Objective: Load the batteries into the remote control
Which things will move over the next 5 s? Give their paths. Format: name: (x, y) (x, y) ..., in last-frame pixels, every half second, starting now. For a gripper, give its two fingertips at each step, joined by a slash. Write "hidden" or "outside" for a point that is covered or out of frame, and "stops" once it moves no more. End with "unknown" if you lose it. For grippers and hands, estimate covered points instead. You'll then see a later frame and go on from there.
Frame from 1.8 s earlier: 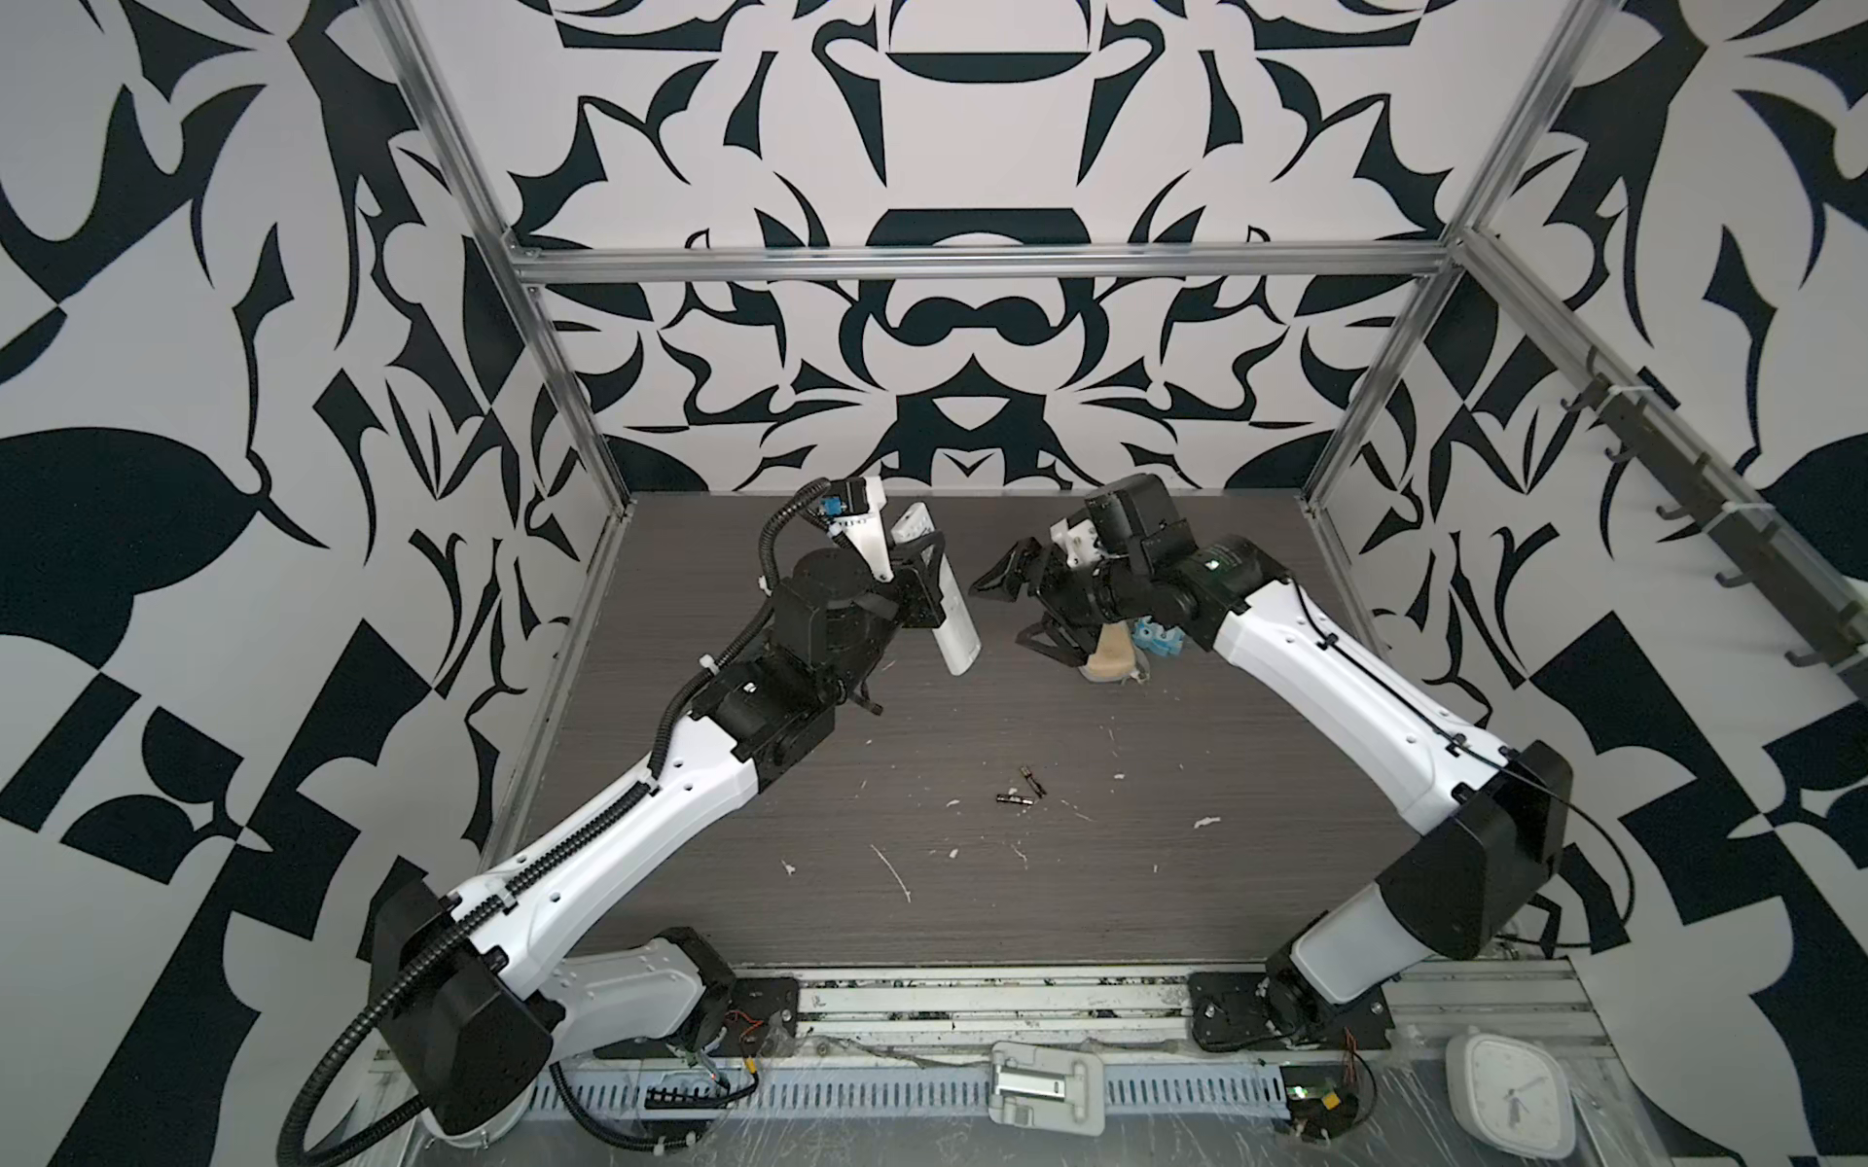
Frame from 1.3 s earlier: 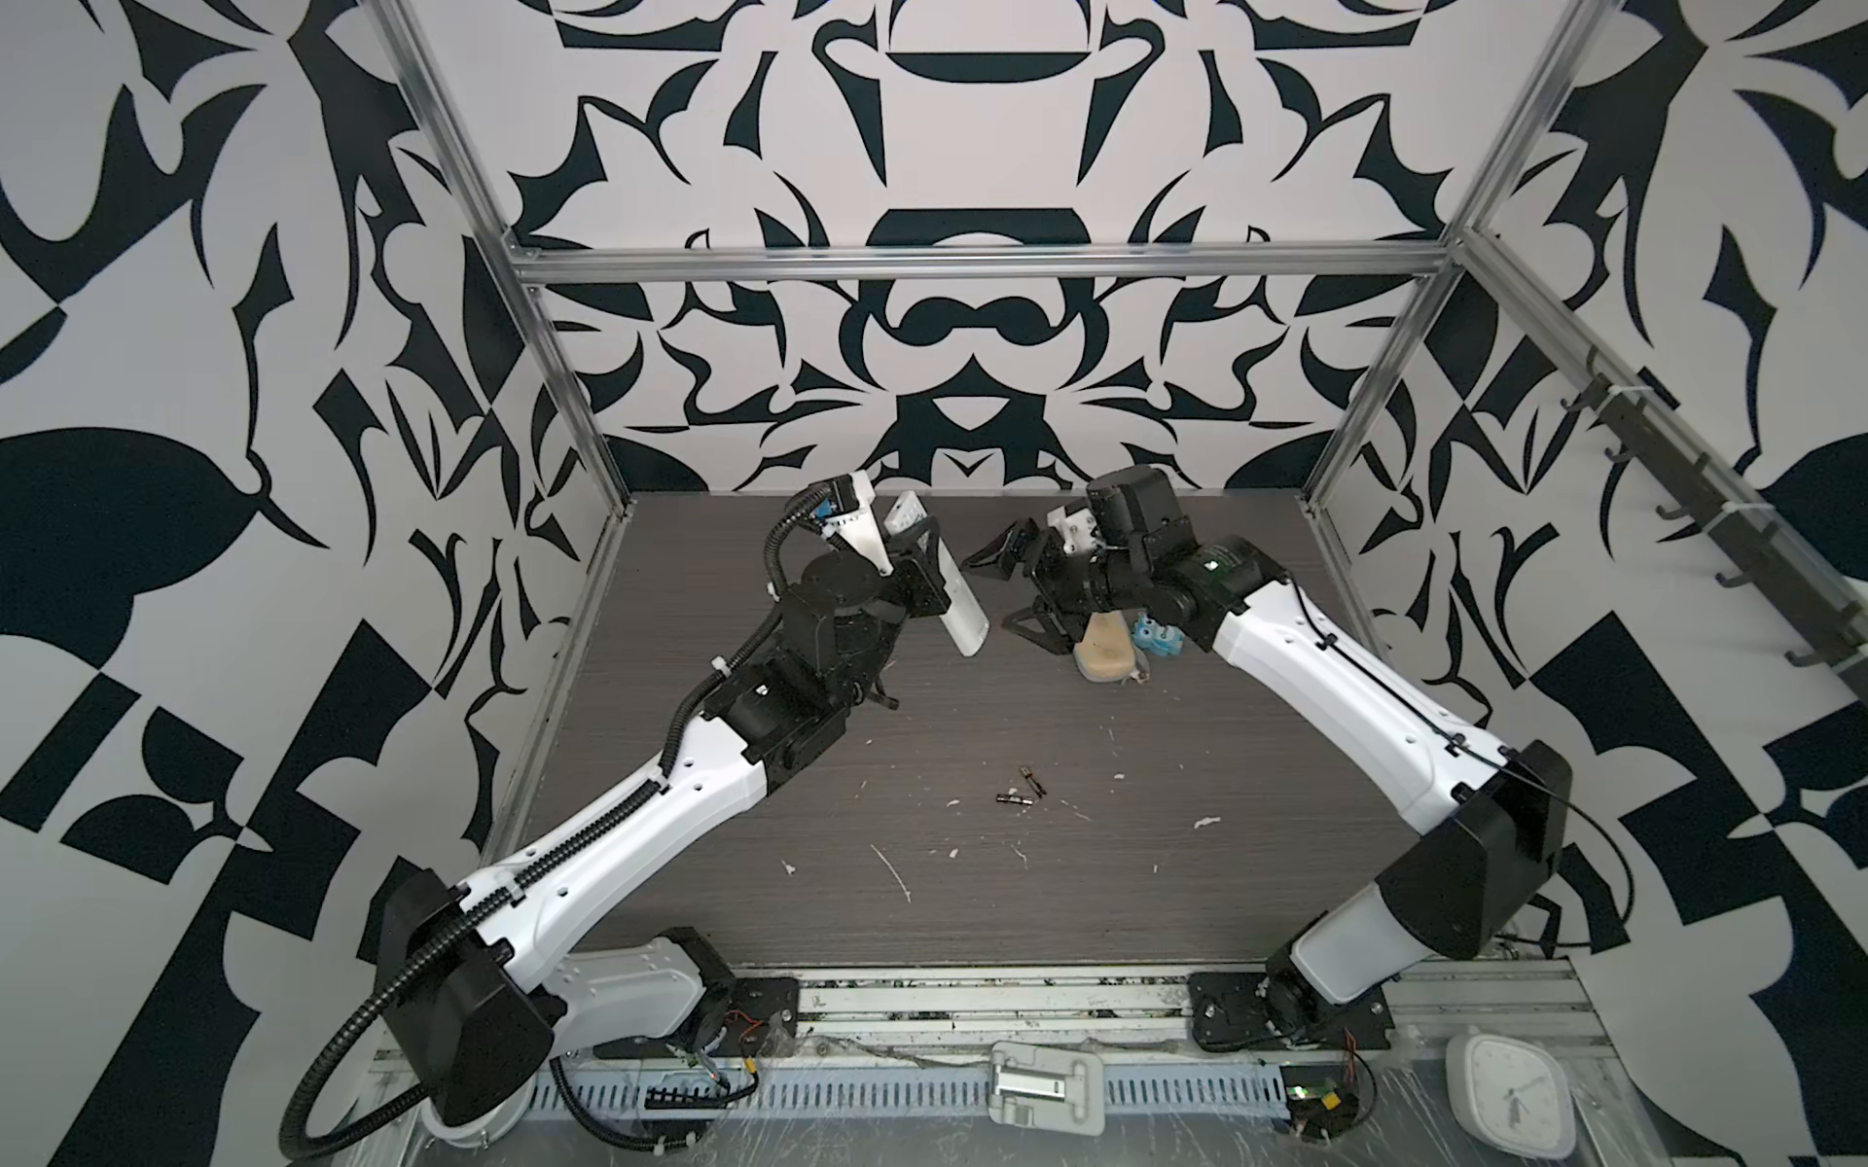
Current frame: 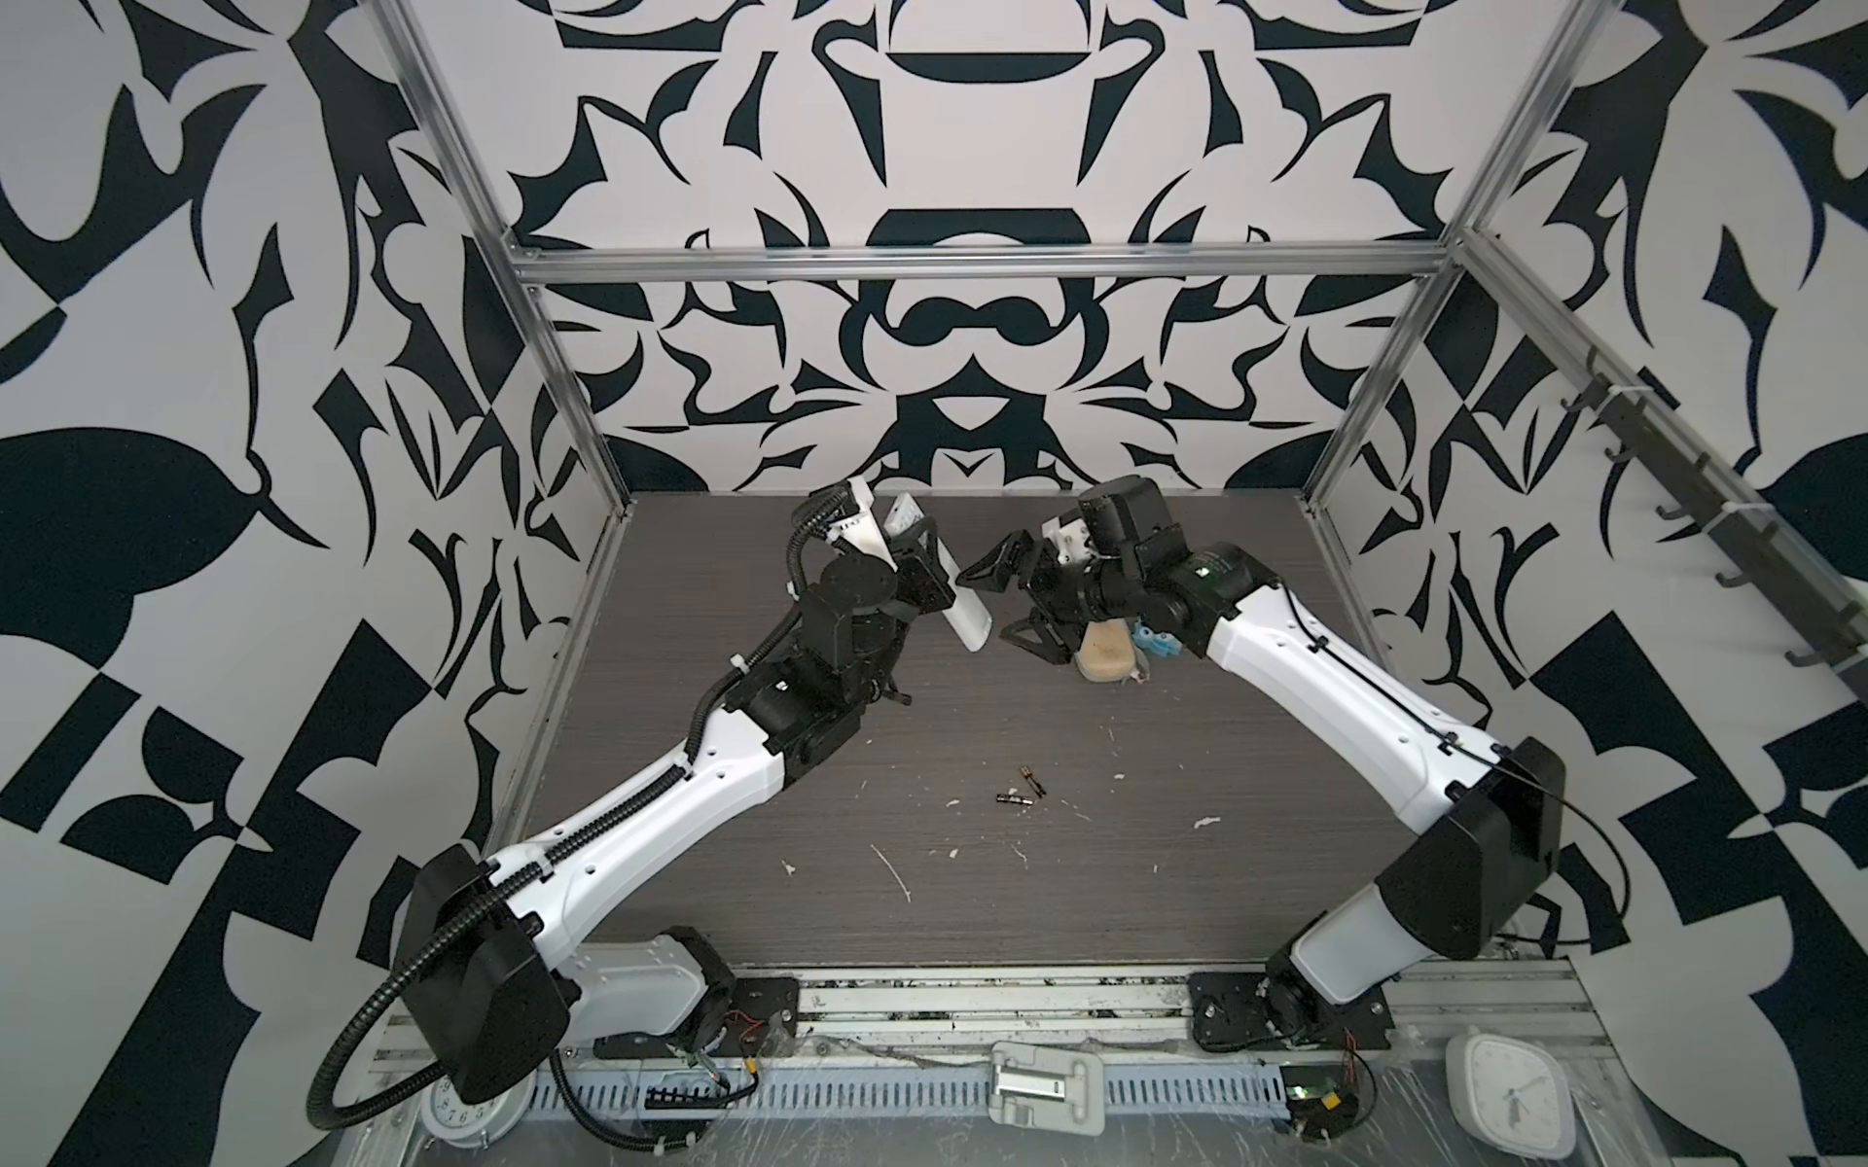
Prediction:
white remote control: (940, 572) (941, 587) (942, 596) (940, 597) (940, 592) (935, 590) (927, 592) (922, 596) (919, 607) stops
white battery cover: (969, 619) (965, 634) (960, 646) (958, 647) (960, 645) (956, 643) (950, 649) (945, 657) (943, 669) stops
robot's right gripper: (959, 583)/(1001, 634) (960, 598)/(1008, 642) (966, 607)/(1017, 647) (967, 607)/(1018, 644) (963, 599)/(1014, 632) (983, 589)/(1035, 609) (997, 622)/(1042, 590) (965, 613)/(999, 572) (938, 629)/(968, 600) (936, 645)/(964, 622) (932, 642)/(958, 624)

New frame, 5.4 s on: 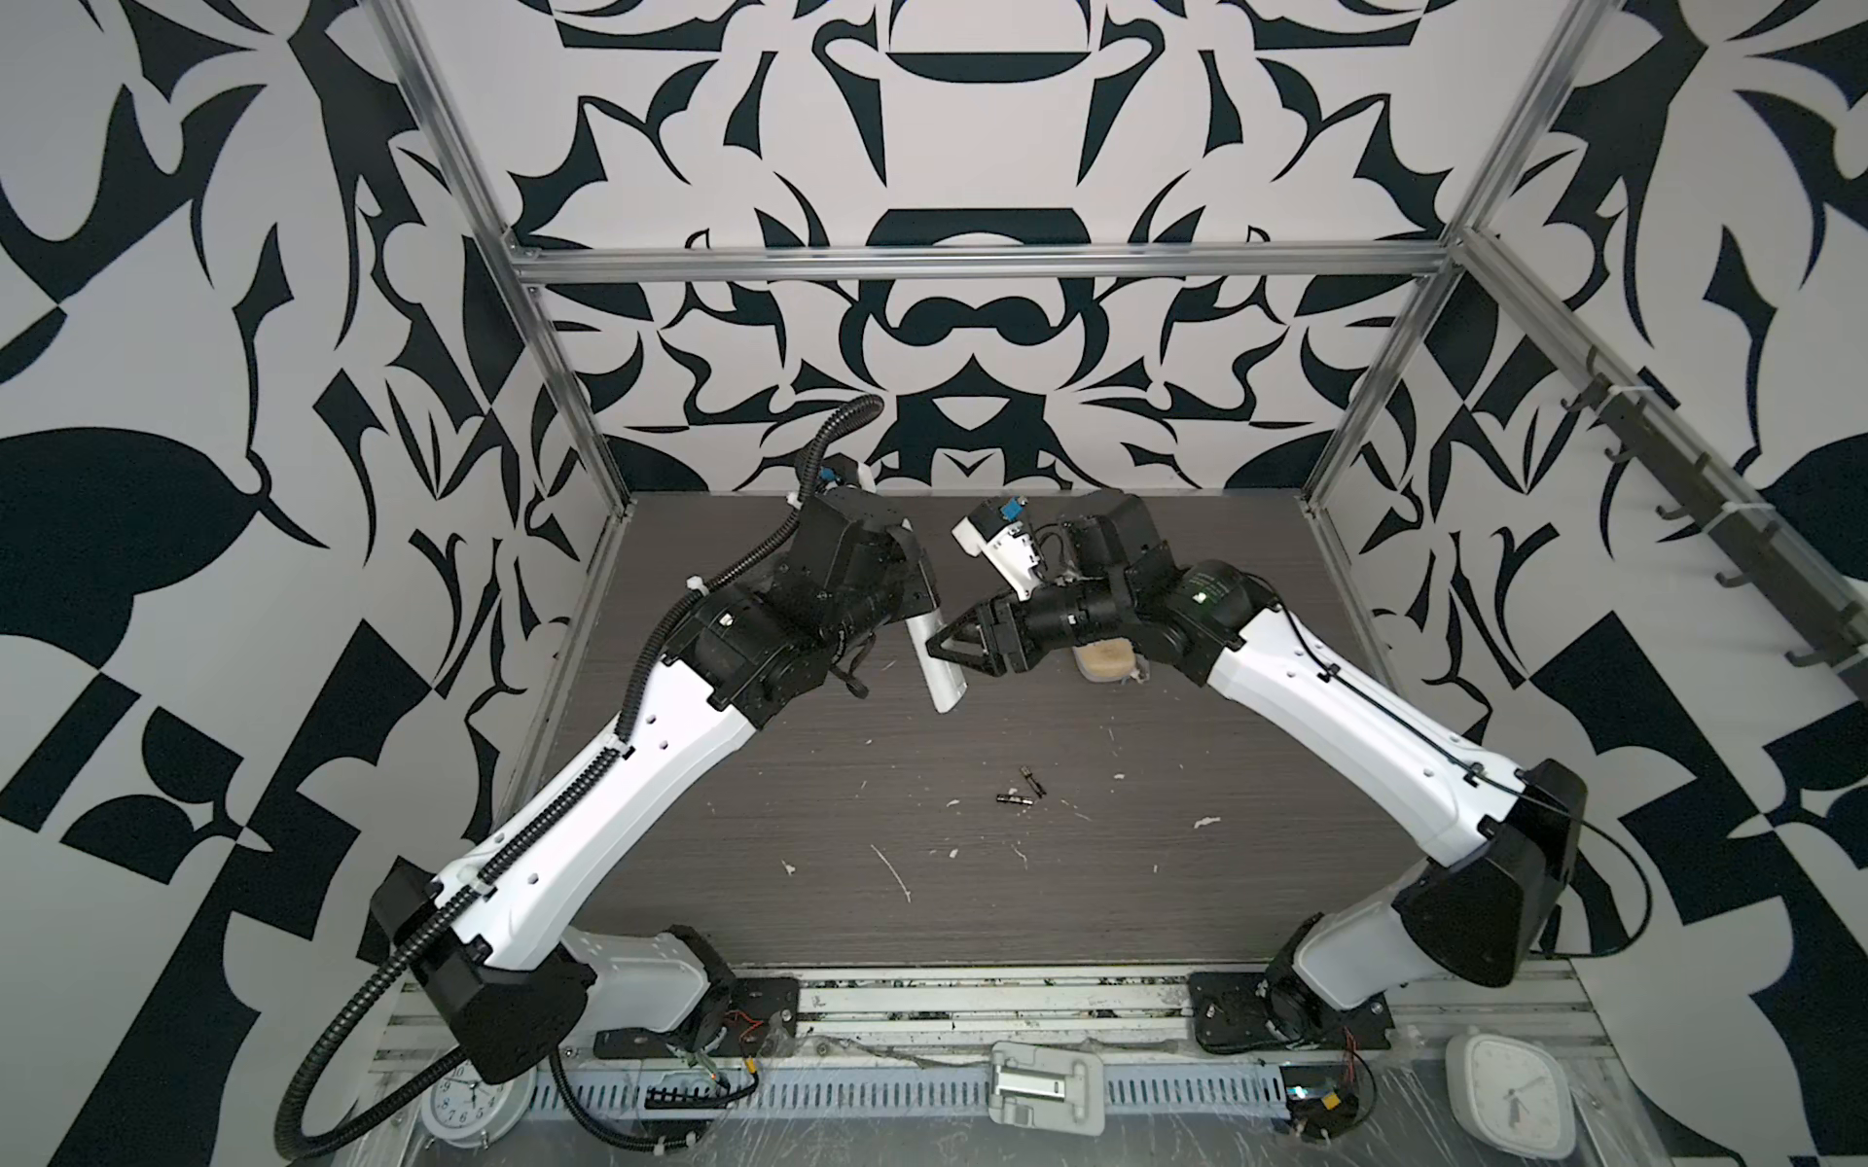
white remote control: (922, 616) (919, 619) (919, 621) (919, 624) (923, 622) (924, 624) (920, 624) (922, 624) (922, 630) (910, 644) (905, 657)
white battery cover: (949, 677) (946, 680) (946, 683) (946, 686) (949, 686) (950, 686) (946, 686) (948, 686) (951, 675) (982, 666) (1090, 698)
robot's left gripper: (908, 560)/(924, 555) (907, 565)/(923, 561) (907, 569)/(923, 564) (906, 571)/(921, 567) (912, 567)/(927, 564) (915, 566)/(930, 563) (913, 568)/(927, 565) (912, 568)/(927, 565) (912, 574)/(927, 571) (893, 590)/(908, 587) (891, 602)/(906, 599)
robot's right gripper: (928, 648)/(951, 633) (933, 648)/(945, 640) (933, 649)/(942, 642) (928, 655)/(955, 638) (936, 660)/(958, 642) (933, 663)/(954, 644) (936, 660)/(946, 650) (936, 660)/(946, 650) (944, 661)/(953, 651) (970, 655)/(981, 645) (1082, 687)/(1099, 683)

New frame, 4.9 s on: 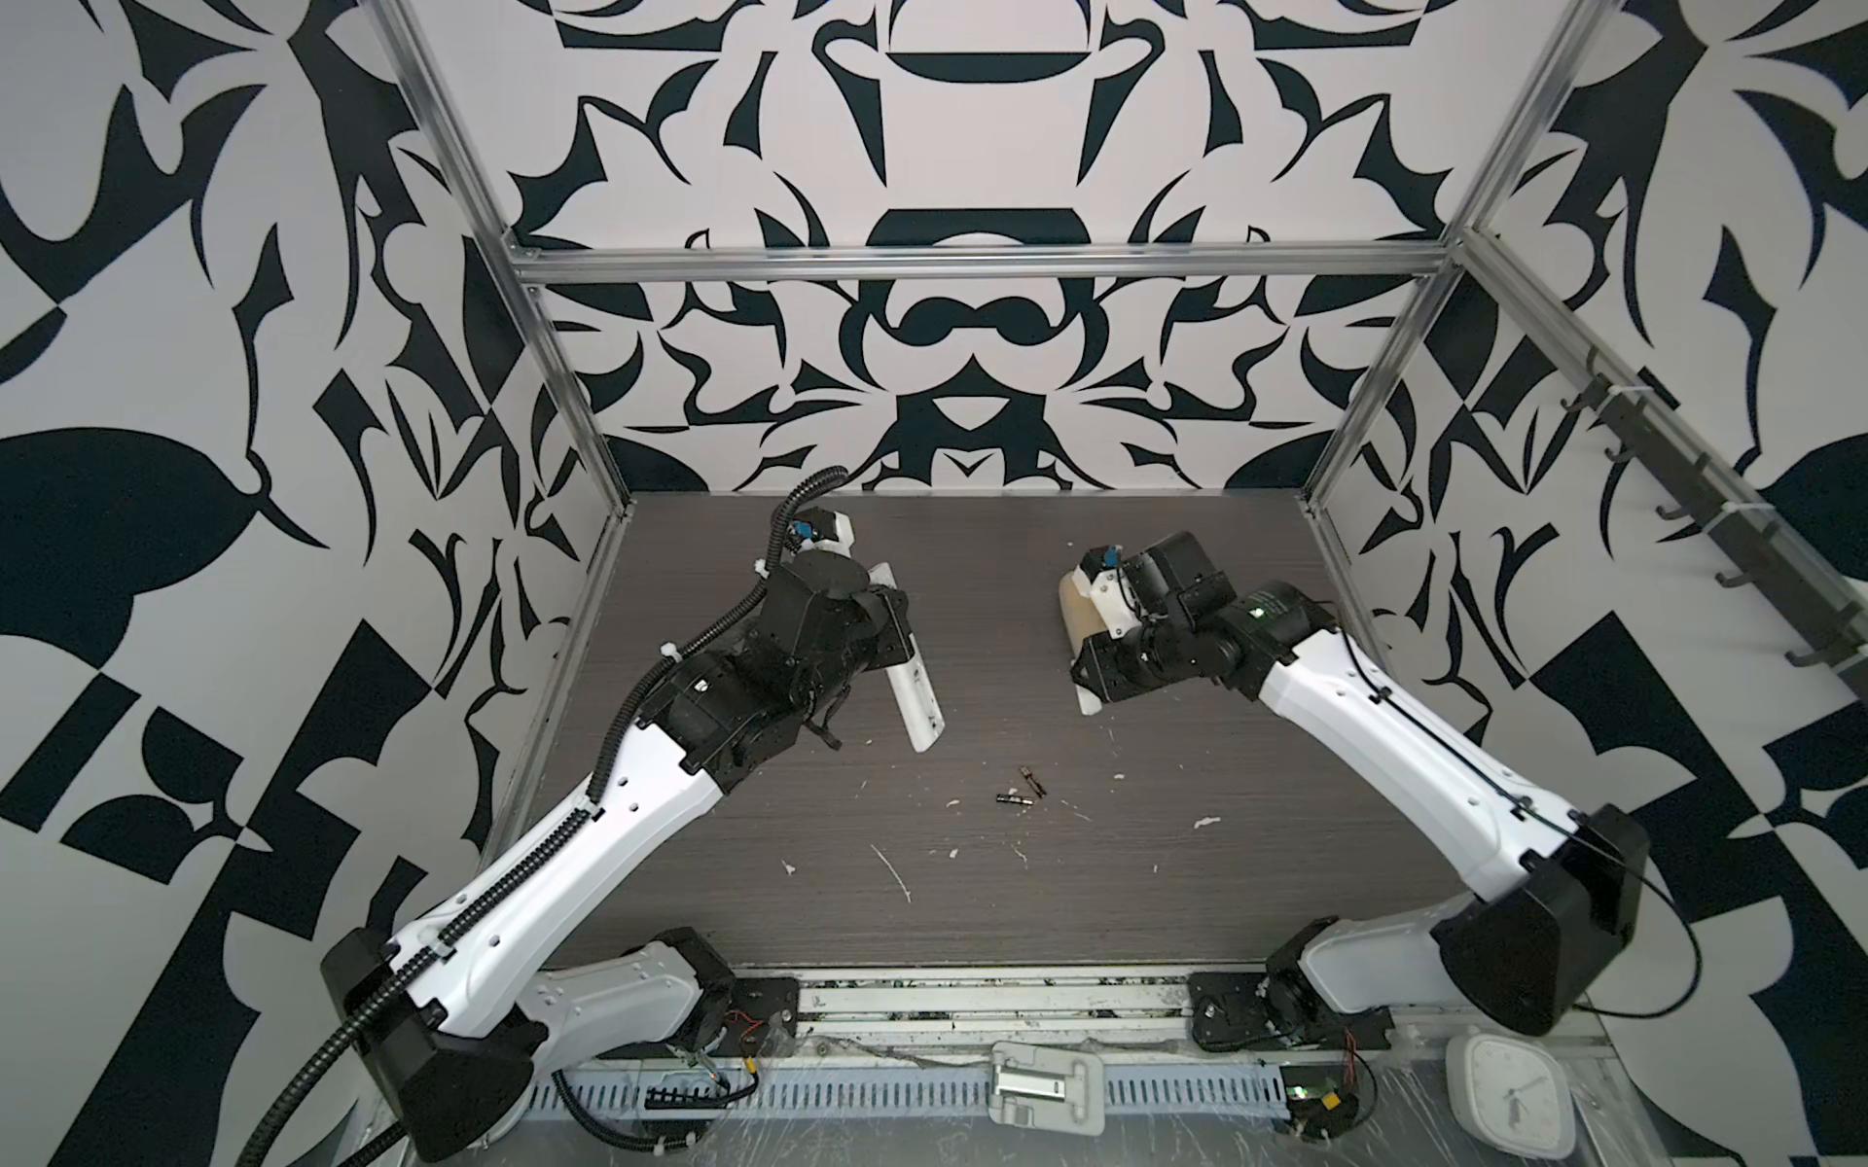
white remote control: (905, 656) (908, 662) (906, 666) (905, 668) (907, 675) (923, 699) (949, 707) (974, 700) (993, 696) stops
white battery cover: (1086, 689) (1115, 759) (1113, 775) stops
robot's left gripper: (890, 602)/(905, 599) (894, 608)/(908, 605) (891, 611)/(906, 608) (891, 614)/(906, 610) (894, 616)/(909, 612) (900, 644)/(913, 641) (970, 632)/(979, 634) (990, 629)/(999, 631) (995, 626)/(1003, 625) (993, 635)/(1001, 632) (990, 642)/(998, 639)
robot's right gripper: (1073, 676)/(1090, 672) (1102, 746)/(1120, 741) (1102, 770)/(1120, 767) (1086, 774)/(1122, 768) (1059, 742)/(1105, 728) (1017, 778)/(1055, 758) (1013, 766)/(1051, 745) (1011, 764)/(1046, 747) (1020, 769)/(1053, 754) stops

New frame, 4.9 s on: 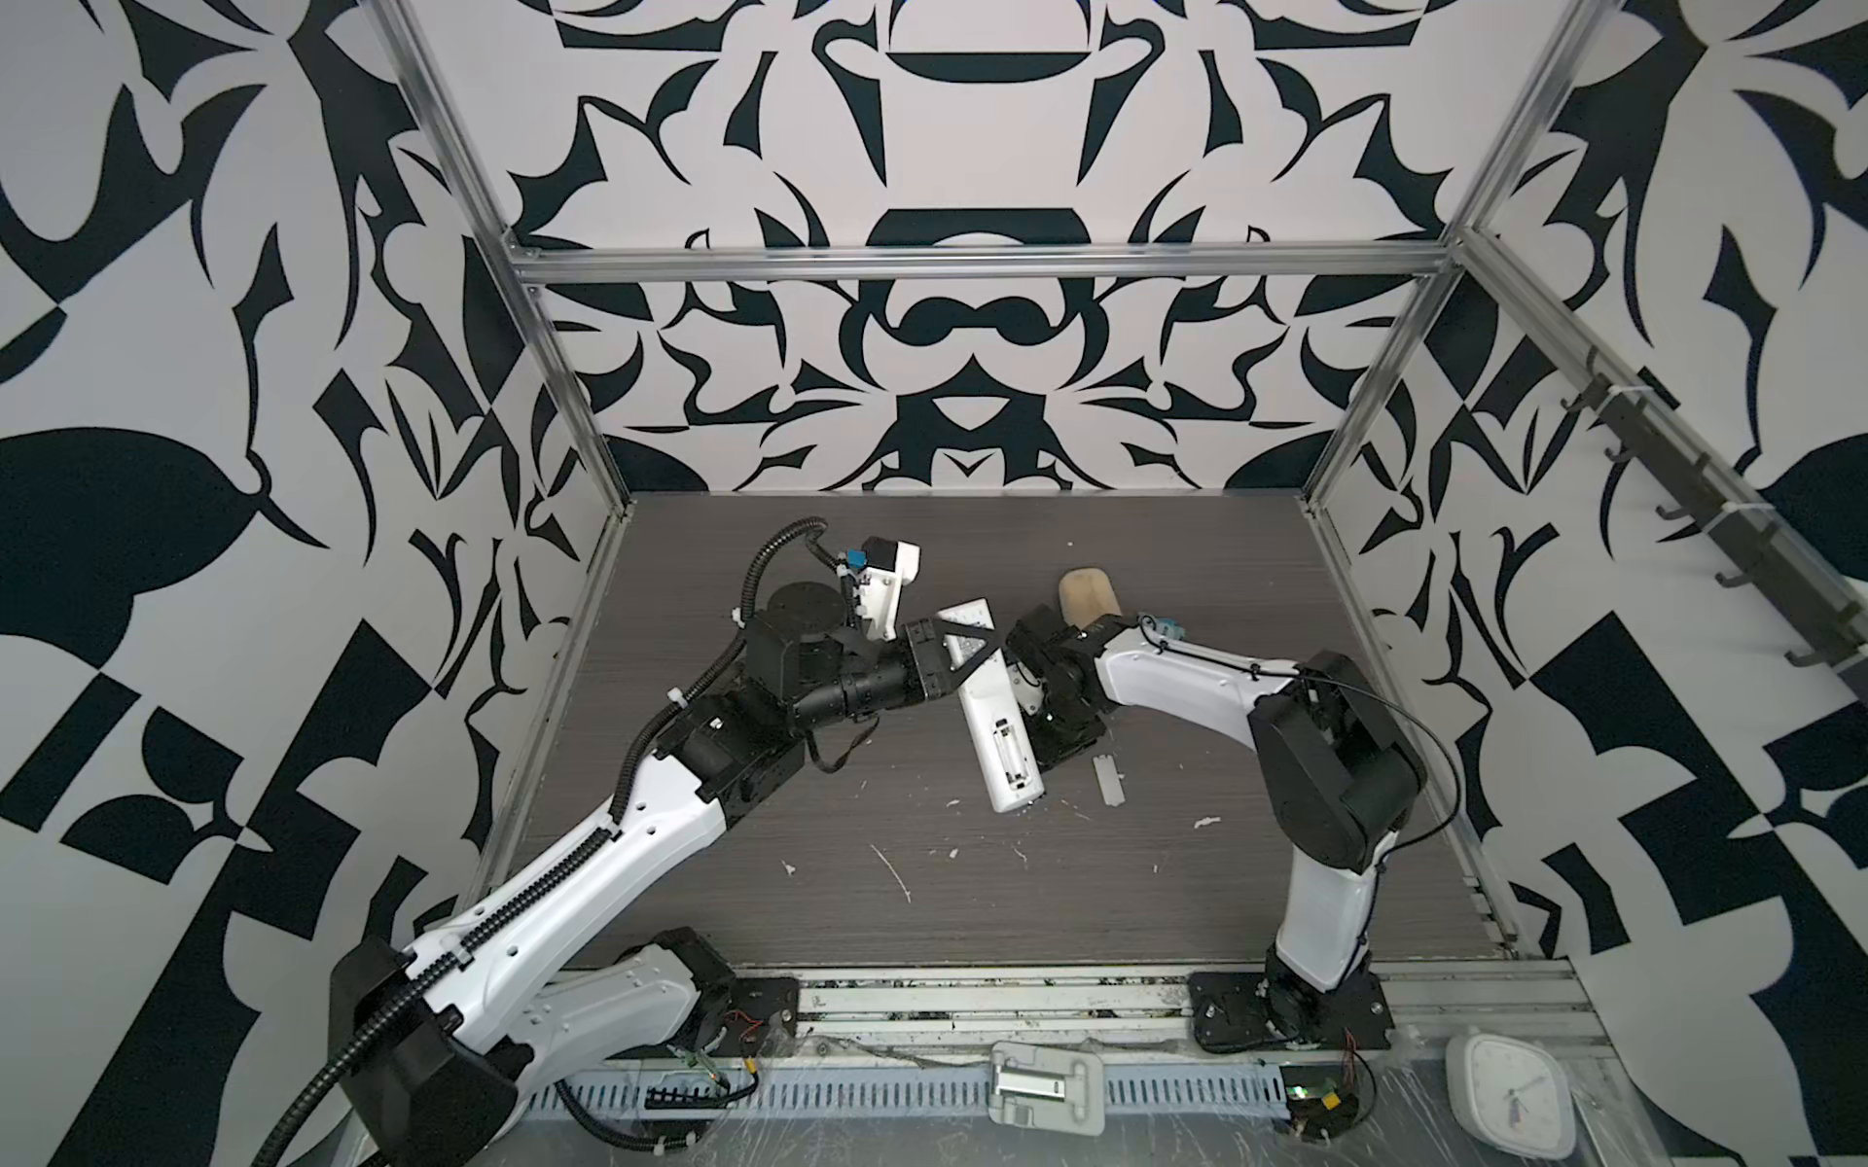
white remote control: (992, 706) (992, 709) (992, 709) (986, 696) (983, 661) (990, 635) stops
black and copper battery: hidden hidden hidden (1052, 753) (1088, 682) (1078, 638) (1039, 646) (1020, 670) stops
robot's left gripper: (990, 643)/(998, 640) (989, 648)/(997, 645) (989, 647)/(997, 643) (983, 641)/(992, 638) (981, 600)/(990, 599) (984, 571)/(993, 569) stops
robot's right gripper: (1024, 770)/(1048, 757) (1025, 778)/(1046, 767) (1032, 778)/(1043, 772) (1037, 769)/(1041, 767) (1099, 668)/(1104, 665) (1070, 614)/(1075, 612) (1033, 632)/(1037, 629) (1014, 660)/(1019, 657) stops

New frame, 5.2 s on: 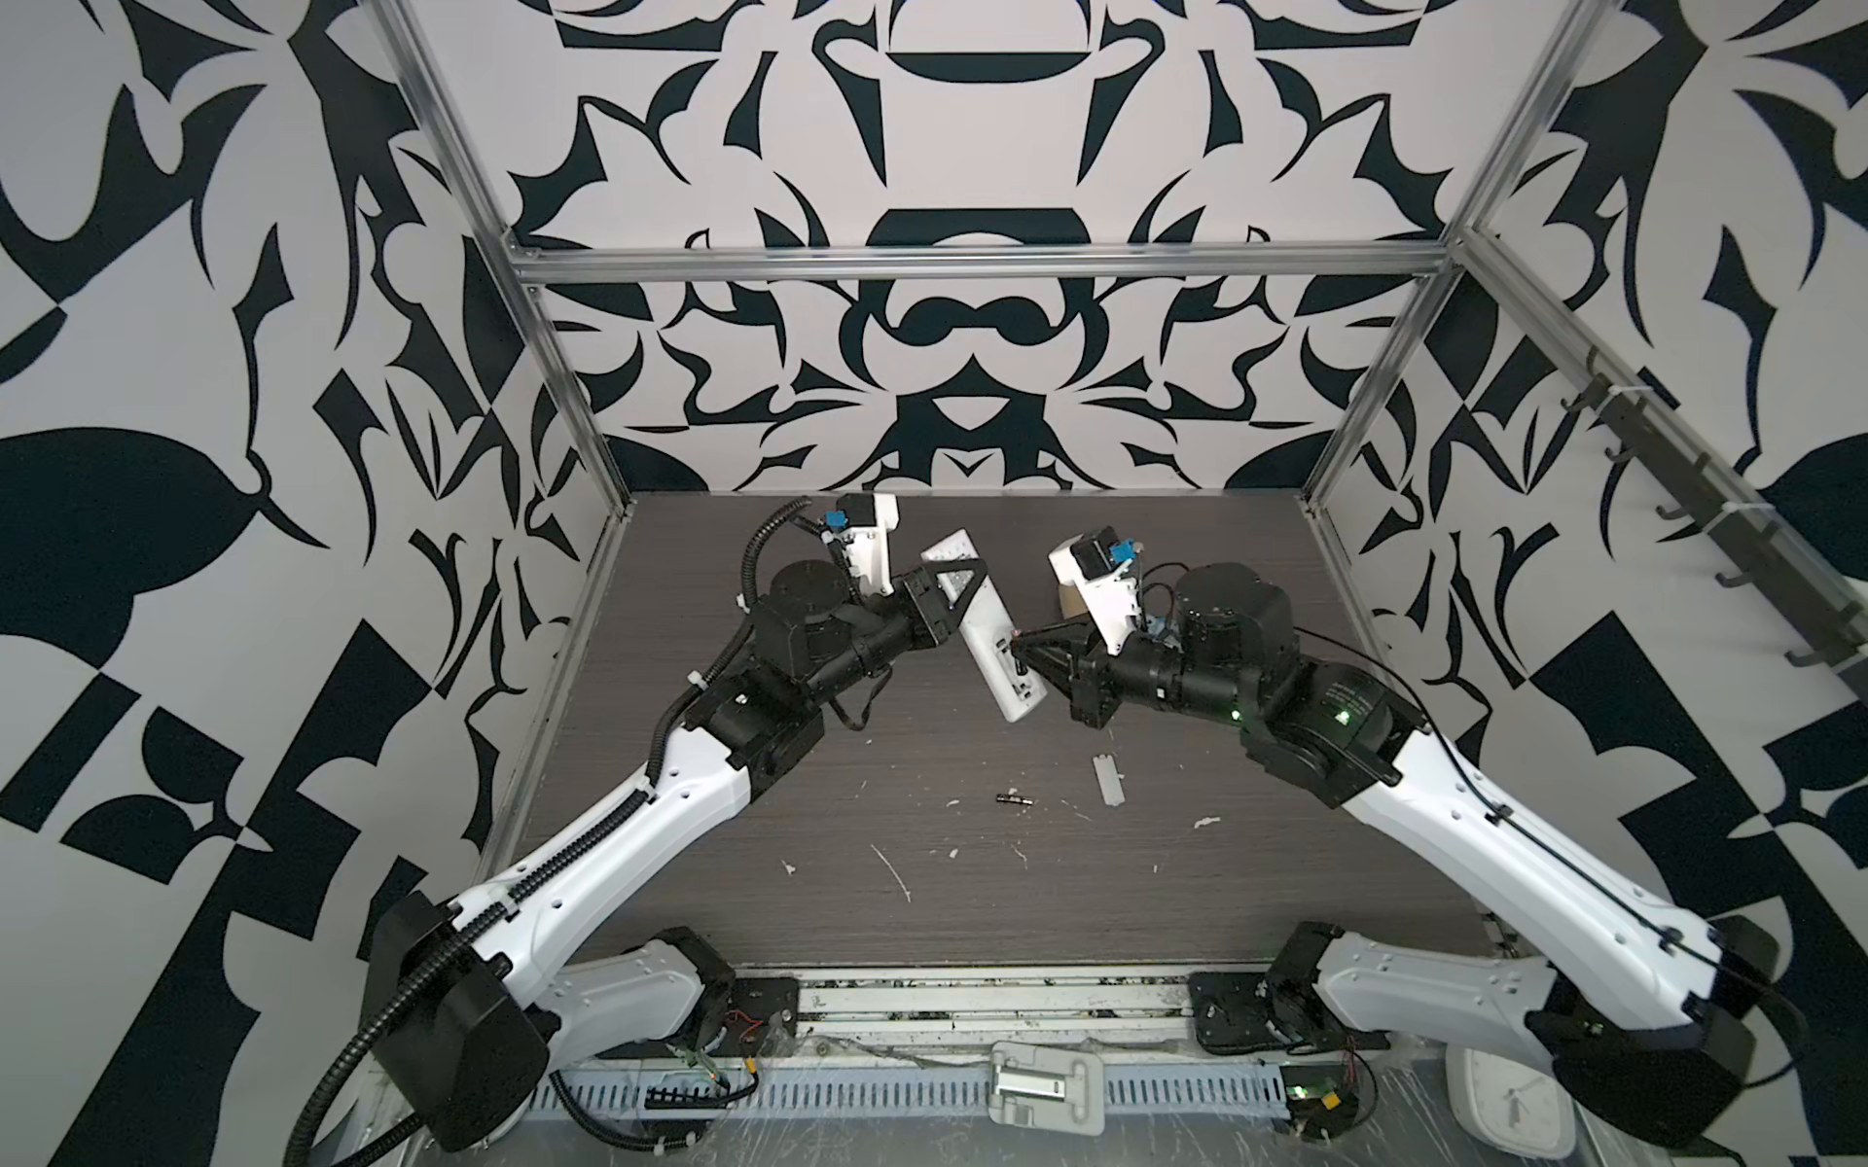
black and copper battery: (1016, 656) (1016, 659) (1022, 659) (1024, 654) (1024, 654) (1028, 667) (1030, 692) stops
robot's left gripper: (974, 568)/(983, 566) (978, 559)/(987, 557) (984, 555)/(992, 553) (987, 555)/(995, 553) (988, 554)/(995, 554) (1000, 566)/(1006, 567) (1008, 580)/(1012, 582) stops
robot's right gripper: (1012, 646)/(1016, 642) (1010, 650)/(1014, 645) (1018, 652)/(1022, 648) (1015, 662)/(1027, 649) (1021, 672)/(1040, 649) (1050, 667)/(1087, 613) (1042, 682)/(1076, 634) (1030, 686)/(1058, 655) (1016, 681)/(1047, 659) (1016, 693)/(1042, 675) (1014, 702)/(1040, 682)

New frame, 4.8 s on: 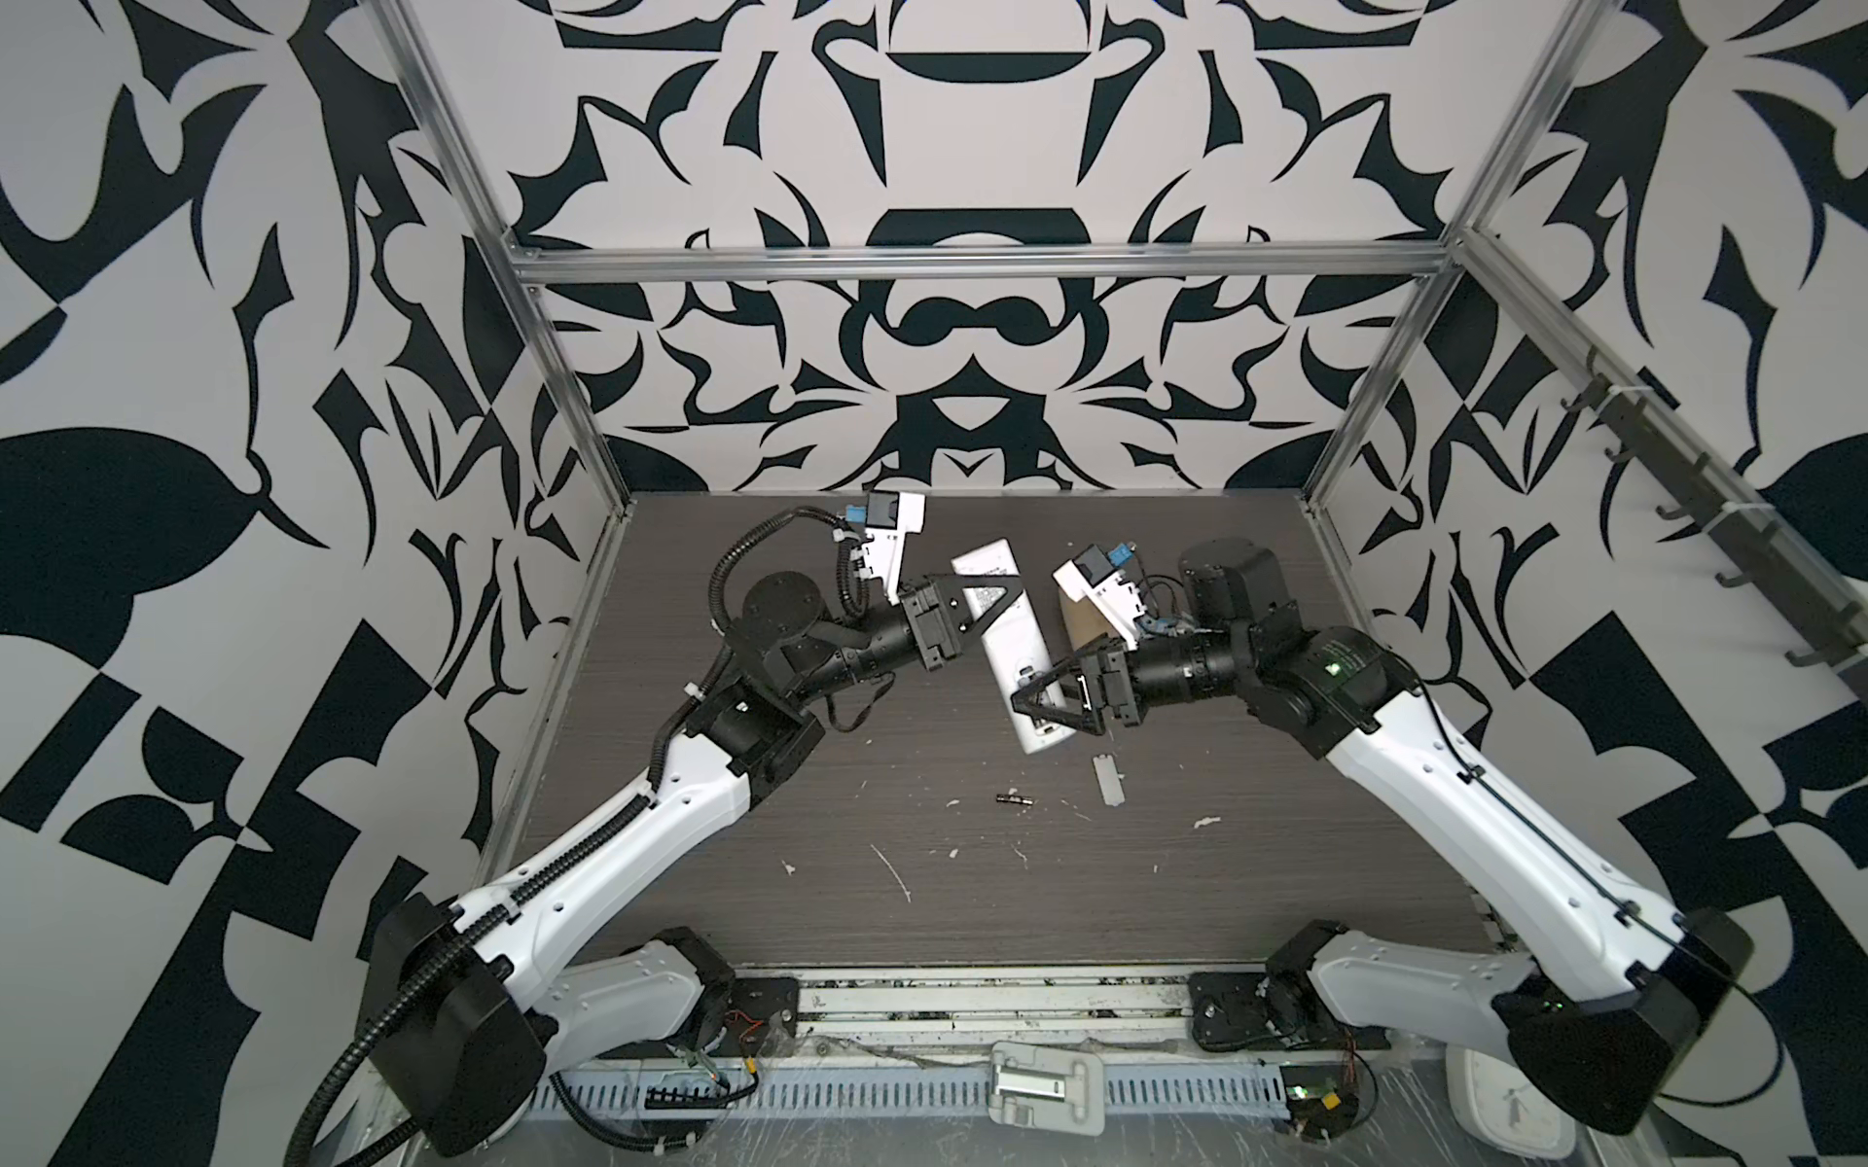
robot's right gripper: (1016, 699)/(1038, 682) (1019, 703)/(1046, 680) (1061, 703)/(1093, 674) (1055, 679)/(1084, 656) (1042, 663)/(1068, 644) (1035, 665)/(1059, 648) (1034, 667)/(1058, 650) (1053, 686)/(1083, 654) (1035, 694)/(1052, 662) (1021, 690)/(1034, 661) (1017, 691)/(1026, 672)

